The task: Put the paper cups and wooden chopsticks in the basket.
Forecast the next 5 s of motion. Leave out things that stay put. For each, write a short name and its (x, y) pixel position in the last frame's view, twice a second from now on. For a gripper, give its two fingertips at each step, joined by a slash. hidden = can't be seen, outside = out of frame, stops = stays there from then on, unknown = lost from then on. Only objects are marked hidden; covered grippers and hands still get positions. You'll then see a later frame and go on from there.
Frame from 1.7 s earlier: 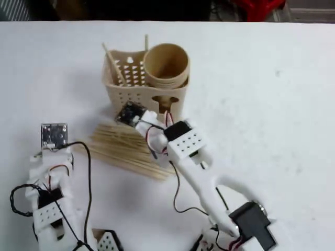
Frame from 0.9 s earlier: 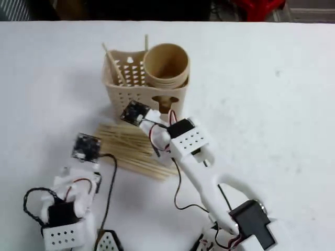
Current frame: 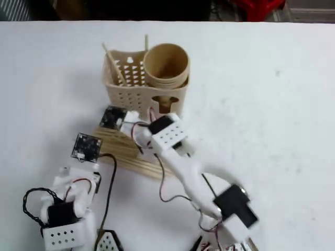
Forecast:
wooden chopstick: (142, 140) (142, 140) (143, 135) (143, 140) (143, 141) (143, 141) (143, 139) (144, 125) (144, 107) (122, 77) (100, 47)
wooden chopstick: (139, 144) (139, 144) (141, 139) (141, 143) (141, 144) (141, 143) (141, 142) (143, 128) (145, 111) (127, 99) (109, 87)
wooden chopstick: (135, 153) (135, 153) (135, 153) (135, 153) (135, 153) (137, 153) (141, 155) stops
right gripper: (139, 149)/(146, 137) (141, 145)/(145, 138) (143, 138)/(146, 133) (145, 147)/(150, 137) (143, 149)/(149, 138) (143, 147)/(148, 138) (145, 144)/(148, 139) (146, 130)/(149, 126) (147, 113)/(150, 109) (118, 76)/(122, 71) (89, 38)/(94, 33)

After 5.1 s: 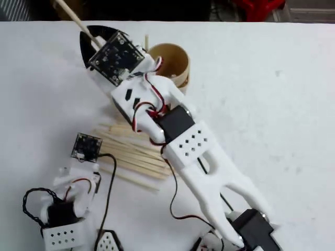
wooden chopstick: (95, 41) (108, 42) (104, 42) (114, 60) (120, 71) stops
wooden chopstick: (106, 85) (105, 82) (63, 93) (62, 96) stops
left gripper: (83, 165)/(90, 167) (83, 165)/(90, 167) (83, 165)/(90, 167) (83, 165)/(90, 167) (83, 165)/(90, 167) (84, 165)/(91, 166) (63, 160)/(74, 164) (18, 133)/(32, 141) (27, 94)/(40, 107) (50, 92)/(60, 107) (56, 94)/(63, 106)
right gripper: (83, 30)/(88, 26) (93, 22)/(99, 18) (95, 35)/(100, 30) (108, 60)/(121, 50) (127, 103)/(141, 91) (163, 144)/(174, 134) (189, 171)/(198, 163) (194, 173)/(202, 167) stops

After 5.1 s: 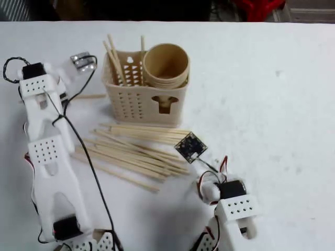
wooden chopstick: (62, 98) (63, 103) hidden (59, 61) (81, 29) (121, 24) (118, 36) (136, 93) (138, 95) stops
left gripper: (57, 94)/(63, 106) (60, 102)/(61, 105) (49, 92)/(52, 95) (49, 72)/(52, 75) (74, 44)/(79, 45) (119, 28)/(124, 29) (116, 41)/(121, 42) (46, 56)/(62, 53) (15, 102)/(28, 101) (33, 122)/(43, 120) (44, 120)/(53, 118)
right gripper: (194, 174)/(202, 168) (194, 174)/(202, 168) (194, 174)/(202, 168) (194, 174)/(202, 168) (194, 174)/(202, 168) (194, 174)/(202, 168) (194, 174)/(202, 168) (195, 173)/(203, 167) (179, 172)/(188, 161) (156, 175)/(165, 160) (148, 166)/(156, 153)

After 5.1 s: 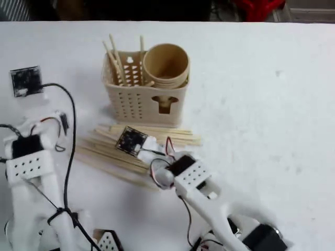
wooden chopstick: (140, 149) (140, 149) (142, 144) (147, 140) (144, 143) (142, 146) (140, 149) (141, 135) (142, 122) (132, 93) (106, 41)
wooden chopstick: (139, 147) (139, 147) (141, 145) (146, 140) (144, 143) (142, 146) (140, 149) (141, 136) (141, 124) (139, 115) (131, 111)
wooden chopstick: (141, 156) (141, 156) (141, 156) (141, 156) (141, 154) (141, 153) (140, 152) (141, 140) (142, 128) (137, 117) (123, 107)
right gripper: (147, 165)/(154, 151) (143, 154)/(147, 148) (148, 150)/(151, 146) (157, 150)/(160, 146) (154, 152)/(157, 147) (151, 153)/(154, 148) (148, 155)/(151, 150) (148, 142)/(152, 137) (149, 129)/(152, 125) (134, 96)/(138, 92) (96, 32)/(102, 28)

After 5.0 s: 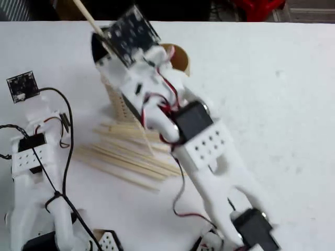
wooden chopstick: (106, 41) (111, 33) (116, 39) hidden hidden hidden hidden hidden hidden hidden (135, 97)
wooden chopstick: (131, 111) (127, 77) (136, 97) (136, 97) (136, 97) (136, 97) (136, 97) (136, 97) hidden (88, 131) (88, 131)
wooden chopstick: (123, 107) (103, 139) (96, 142) stops
left gripper: (47, 122)/(56, 119) (47, 122)/(56, 119) (47, 122)/(56, 119) (47, 122)/(56, 119) (47, 122)/(56, 119) (47, 122)/(56, 119) (47, 122)/(56, 119) (47, 122)/(56, 119) (47, 122)/(56, 119) (39, 123)/(50, 121) (14, 129)/(28, 126)
right gripper: (96, 32)/(102, 28) (98, 7)/(104, 4) (106, 26)/(113, 24) (113, 42)/(119, 39) (120, 59)/(126, 55) (124, 68)/(130, 64) (124, 68)/(131, 63) (120, 78)/(151, 61) (117, 81)/(146, 63) (131, 97)/(158, 79) (147, 141)/(164, 125)

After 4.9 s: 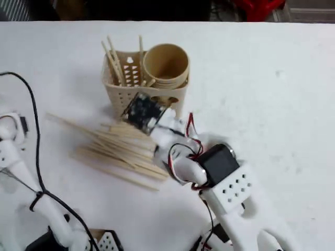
wooden chopstick: (88, 131) (88, 131) (86, 132) (79, 134) (72, 136) (84, 109) (101, 74) (111, 54) (116, 65) (132, 98) (132, 98)
left gripper: (10, 129)/(24, 127) (27, 127)/(42, 125) (42, 123)/(55, 122) (45, 114)/(54, 113) (49, 105)/(54, 104) (64, 70)/(68, 68) (82, 27)/(87, 26) (94, 3)/(101, 1) (78, 5)/(93, 2) (27, 9)/(44, 5) outside
right gripper: (146, 136)/(164, 120) (153, 159)/(165, 145) (159, 177)/(165, 165) (159, 176)/(165, 164) (159, 176)/(165, 164) (159, 176)/(165, 164) (159, 176)/(165, 164) (159, 176)/(166, 164) (159, 176)/(166, 164) (155, 175)/(161, 163) (133, 168)/(138, 155)

